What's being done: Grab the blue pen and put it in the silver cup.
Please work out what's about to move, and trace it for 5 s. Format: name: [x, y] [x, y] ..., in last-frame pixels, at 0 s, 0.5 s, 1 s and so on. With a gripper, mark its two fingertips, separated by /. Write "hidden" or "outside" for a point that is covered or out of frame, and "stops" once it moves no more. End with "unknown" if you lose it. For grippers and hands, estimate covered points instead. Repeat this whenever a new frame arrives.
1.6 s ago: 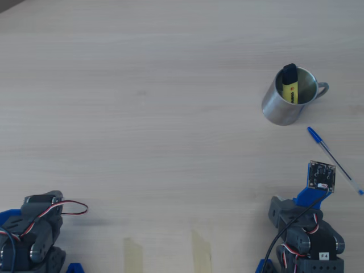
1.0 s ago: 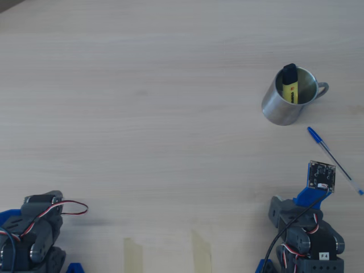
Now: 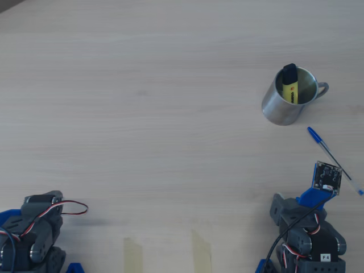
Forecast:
gripper: [278, 196]/[306, 179] [285, 196]/[311, 175] [297, 183]/[321, 158] [303, 166]/[325, 138] [304, 162]/[320, 131] [301, 162]/[313, 132] [309, 163]/[323, 135] [317, 155]/[334, 128] [318, 145]/[335, 119] [312, 151]/[327, 126] [313, 158]/[329, 134]

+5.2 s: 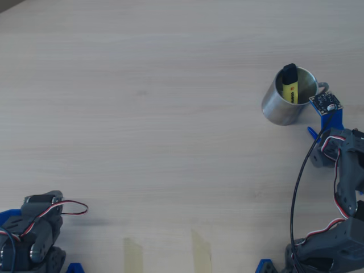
blue ballpoint pen: [335, 160] [335, 160] [335, 160] [335, 161] [333, 162] [330, 166] [327, 169] [325, 171] [324, 164] [323, 145] [319, 114]
gripper: [316, 157]/[332, 133] [317, 155]/[334, 132] [317, 155]/[333, 133] [318, 153]/[326, 142] [319, 152]/[323, 146] [319, 151]/[320, 150] [319, 151]/[320, 150] [319, 158]/[320, 156] [321, 148]/[322, 147] [321, 129]/[323, 127] [319, 102]/[320, 100]

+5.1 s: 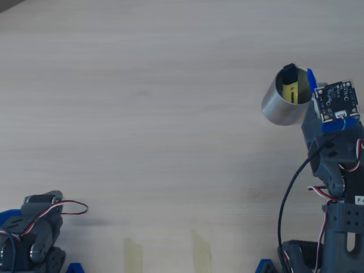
blue ballpoint pen: [318, 107] [322, 87] [325, 66] [326, 54] [326, 49] [325, 49] [313, 57] [308, 64] [310, 70] [305, 79] [304, 81]
gripper: [317, 97]/[319, 96] [318, 74]/[321, 72] [327, 51]/[330, 50] [334, 49]/[337, 48] [334, 42]/[337, 42] [330, 42]/[333, 41] [311, 54]/[313, 53] [308, 58]/[311, 58] [311, 62]/[313, 61] [308, 69]/[310, 69] [307, 72]/[309, 71]

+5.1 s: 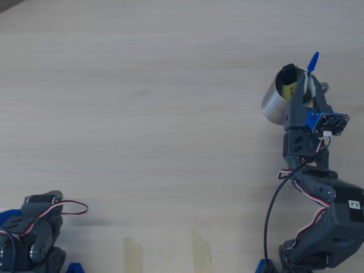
gripper: [307, 72]/[309, 71] [305, 73]/[307, 73] [301, 73]/[306, 72] [289, 70]/[315, 58] [286, 75]/[313, 62] [293, 74]/[320, 63] [296, 90]/[323, 77] [295, 115]/[321, 102] [285, 131]/[310, 117] [279, 149]/[302, 135] [275, 174]/[290, 162]

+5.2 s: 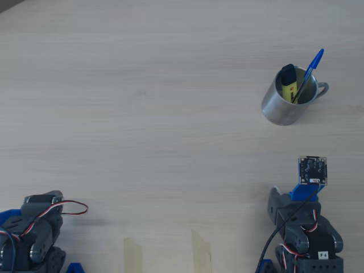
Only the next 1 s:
gripper: [276, 185]/[287, 175] [276, 200]/[278, 197] [279, 200]/[281, 197]

